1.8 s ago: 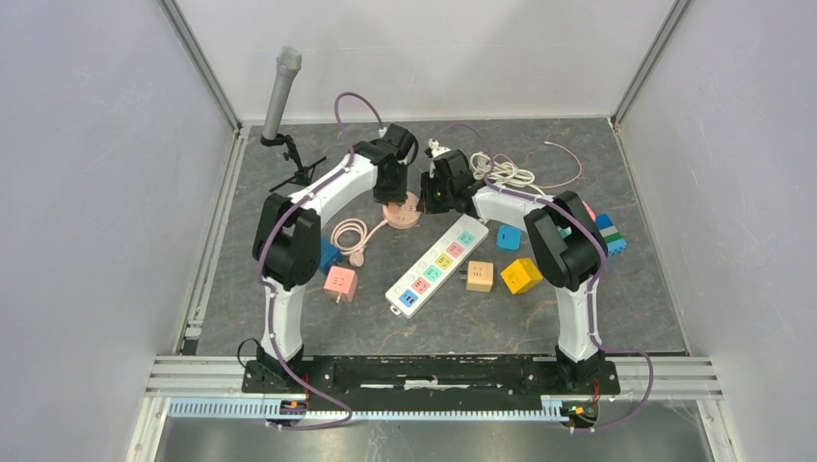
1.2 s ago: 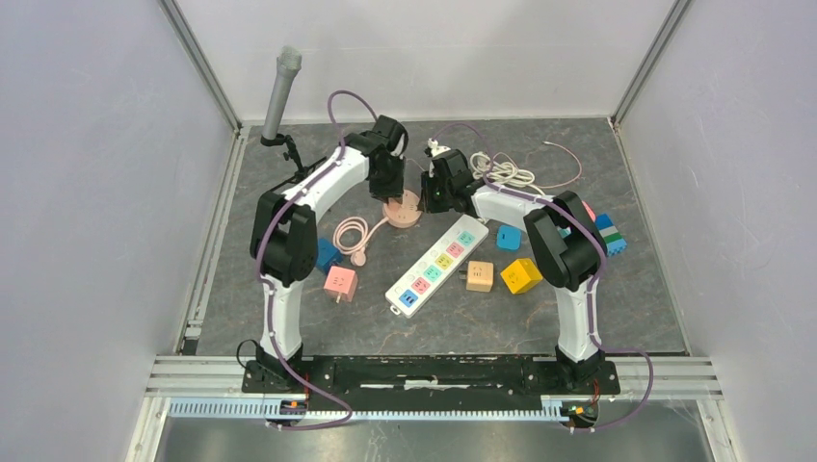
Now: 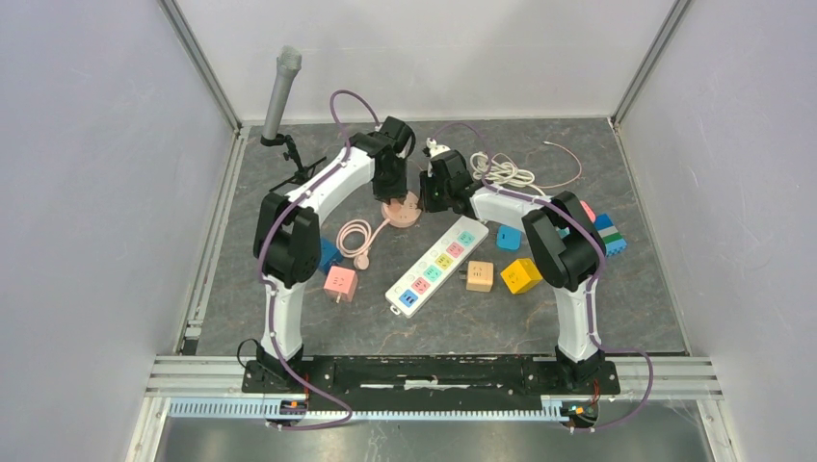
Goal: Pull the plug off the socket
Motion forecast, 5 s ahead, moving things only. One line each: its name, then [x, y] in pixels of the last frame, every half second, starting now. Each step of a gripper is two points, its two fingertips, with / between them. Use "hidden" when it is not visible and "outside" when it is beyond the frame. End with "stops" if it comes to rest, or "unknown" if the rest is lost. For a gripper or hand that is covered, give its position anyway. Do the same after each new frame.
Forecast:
small peach charger plug: [396, 203] [396, 203] [398, 203] [401, 206] [402, 210] [402, 212] [402, 212] [402, 209] [399, 202] [380, 211] [372, 220]
robot's left gripper: [394, 203]/[403, 202] [394, 203]/[403, 202] [398, 203]/[408, 204] [417, 205]/[417, 205] [402, 198]/[416, 197] [389, 204]/[414, 204] [391, 210]/[407, 210] [396, 209]/[405, 208] [396, 192]/[406, 191] [368, 197]/[377, 197] [368, 220]/[379, 220]
robot's right gripper: [420, 207]/[424, 206] [419, 207]/[423, 206] [420, 207]/[424, 206] [419, 205]/[424, 204] [422, 212]/[432, 210] [418, 216]/[429, 214] [417, 216]/[428, 214] [418, 216]/[426, 214] [417, 214]/[426, 212] [412, 215]/[426, 212] [420, 179]/[436, 176]

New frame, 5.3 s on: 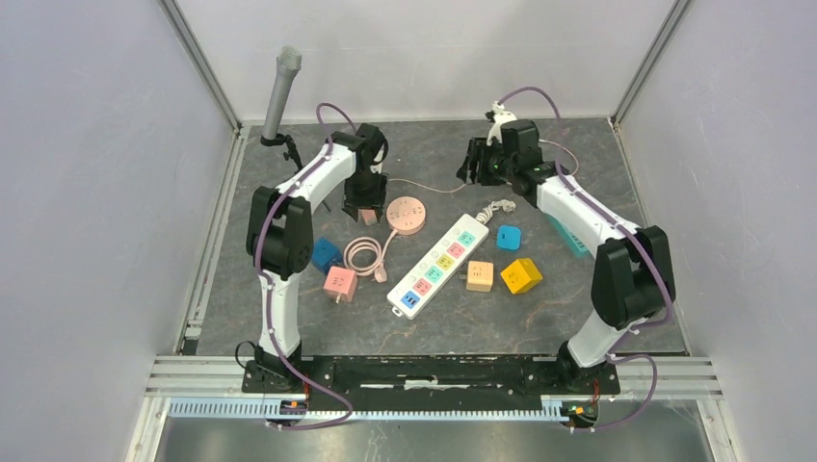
teal power strip: [569, 226] [569, 226] [569, 226] [569, 226] [559, 226] [549, 226] [537, 224] [528, 223] stops
bright pink square plug: hidden [581, 216] [581, 216] [581, 217] [570, 217] [559, 218] [548, 218] [538, 217] stops
robot's left gripper: [358, 219]/[379, 220] [358, 195]/[391, 195] [362, 183]/[395, 182] [369, 193]/[401, 192] [369, 197]/[401, 195] [371, 198]/[402, 196] [382, 193]/[411, 189] [395, 198]/[422, 193] [465, 208]/[487, 204] [506, 228]/[513, 226] [513, 220]/[518, 219]
robot's right gripper: [459, 173]/[476, 173] [528, 165]/[563, 169] [577, 198]/[610, 207] [565, 212]/[592, 213] [571, 218]/[577, 218] [560, 217]/[565, 217] [541, 218]/[545, 219] [532, 216]/[537, 218] stops

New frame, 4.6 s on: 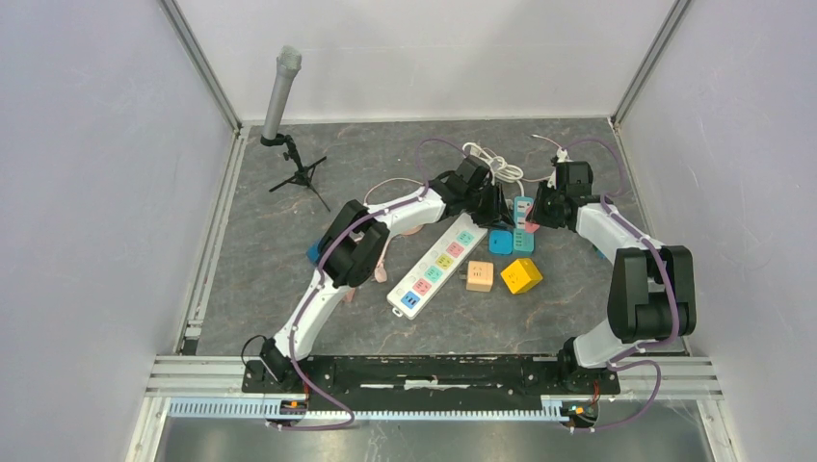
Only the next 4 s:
bright pink square plug: [534, 219] [534, 219] [536, 218] [554, 201] [565, 226] [556, 246] [554, 260] stops
robot's left gripper: [507, 227]/[514, 225] [514, 221]/[517, 220] [515, 223]/[516, 223] [514, 224]/[516, 224] [507, 222]/[527, 220] [463, 197]/[492, 202] [409, 213]/[441, 223] [366, 189]/[402, 196] [255, 172]/[301, 167]
robot's right gripper: [529, 219]/[535, 220] [529, 219]/[534, 220] [530, 217]/[535, 219] [546, 201]/[551, 202] [561, 225]/[567, 227] [548, 249]/[553, 250] [546, 252]/[569, 260] [568, 222]/[598, 231] [651, 156]/[695, 171]

